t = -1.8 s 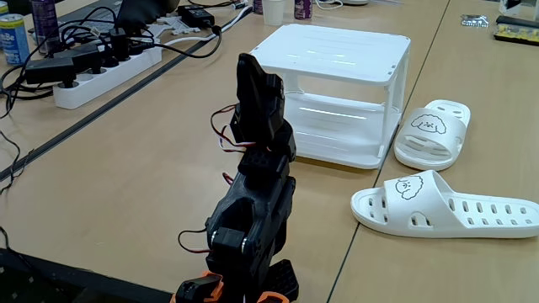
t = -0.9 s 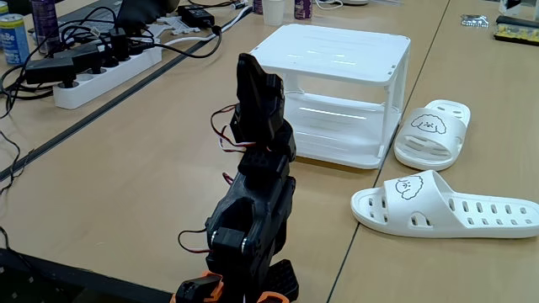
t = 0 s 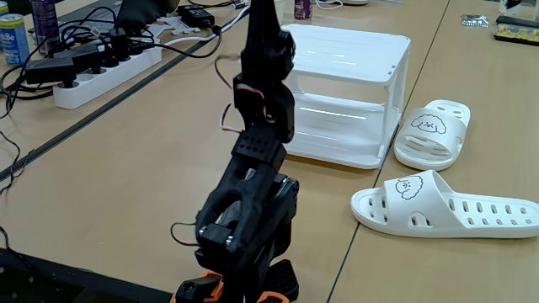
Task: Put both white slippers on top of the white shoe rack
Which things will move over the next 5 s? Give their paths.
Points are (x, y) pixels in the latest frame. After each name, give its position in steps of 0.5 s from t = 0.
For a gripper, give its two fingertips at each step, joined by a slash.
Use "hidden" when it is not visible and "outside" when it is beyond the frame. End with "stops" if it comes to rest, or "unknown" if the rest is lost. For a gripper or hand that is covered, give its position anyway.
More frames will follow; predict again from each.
gripper: outside outside outside (421, 47)/(416, 60) (405, 120)/(398, 133) (404, 126)/(398, 138) (411, 135)/(402, 152) (435, 127)/(426, 145) (443, 125)/(435, 142) (425, 125)/(418, 142) (429, 127)/(422, 143)

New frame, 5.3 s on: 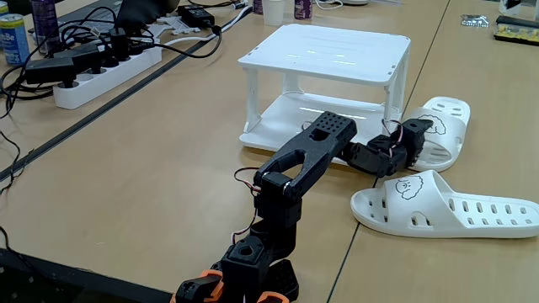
white slipper with dog drawing: (433, 133) (428, 132) (442, 128) (503, 124) hidden hidden hidden (314, 3) (309, 8) (317, 12) (328, 16)
white slipper with dog drawing: (445, 209) (445, 209) (448, 211) (462, 219) (466, 223) (469, 226) stops
gripper: (431, 129)/(424, 146) (435, 136)/(434, 138) (444, 134)/(443, 135) (519, 136)/(518, 138) outside outside outside outside outside (323, 2)/(322, 3) (334, 4)/(333, 5)

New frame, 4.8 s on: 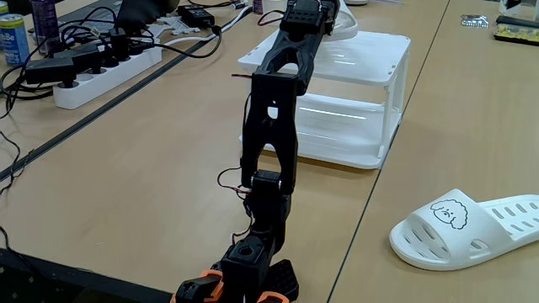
white slipper with dog drawing: (328, 13) (327, 19) (325, 25) (324, 28) (325, 14) (296, 13) (285, 21) (278, 30) (278, 37) stops
gripper: (334, 4)/(333, 5) (334, 10)/(333, 13) (334, 11)/(331, 21) (334, 8)/(331, 19) outside/(330, 6) outside/(302, 5) outside/(286, 9) (277, 15)/(275, 25) (280, 25)/(277, 35) (280, 29)/(276, 43) (296, 5)/(291, 22)

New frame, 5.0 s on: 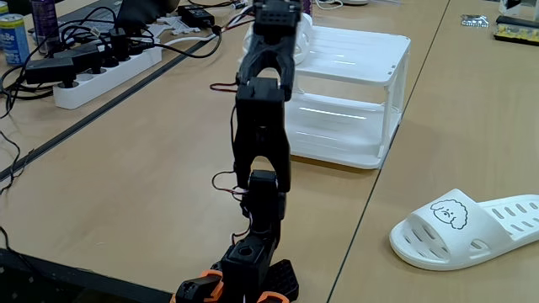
white slipper with dog drawing: (472, 228) (472, 228) (472, 228) (472, 228) (472, 228) (479, 221) (489, 212) (498, 204) (466, 131) (423, 43) (398, 30)
gripper: (296, 5)/(291, 22) (449, 84)/(439, 100) (443, 153)/(434, 168) (442, 191)/(430, 204) (437, 203)/(425, 216) (440, 213)/(429, 226) (458, 205)/(447, 219) (471, 192)/(470, 194) (499, 72)/(498, 74) (415, 10)/(414, 13) (371, 12)/(371, 14)

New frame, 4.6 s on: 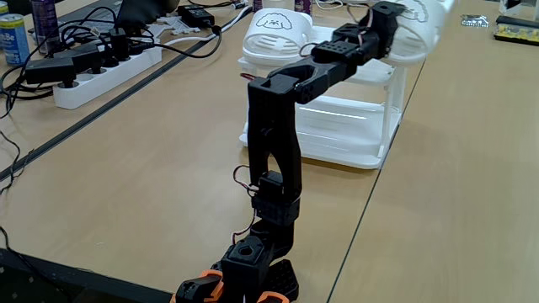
white slipper with dog drawing: (414, 25) (394, 32) (374, 38) (354, 45) stops
gripper: (402, 9)/(402, 11) (368, 18)/(368, 20) (356, 22)/(356, 24) (357, 21)/(352, 34) (354, 22)/(348, 41) (351, 26)/(345, 45) (365, 38)/(359, 58) (352, 41)/(346, 60) (357, 38)/(351, 57) (323, 34)/(318, 53) (291, 32)/(286, 51)

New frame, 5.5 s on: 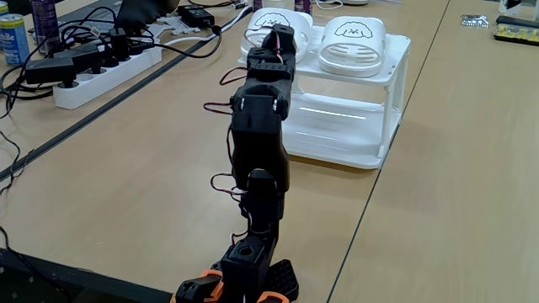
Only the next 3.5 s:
gripper: (284, 33)/(279, 53) (283, 33)/(278, 52) (240, 31)/(236, 50) (237, 54)/(233, 71) (304, 77)/(304, 78) (303, 13)/(303, 14) (257, 37)/(257, 36) (250, 55)/(250, 54)

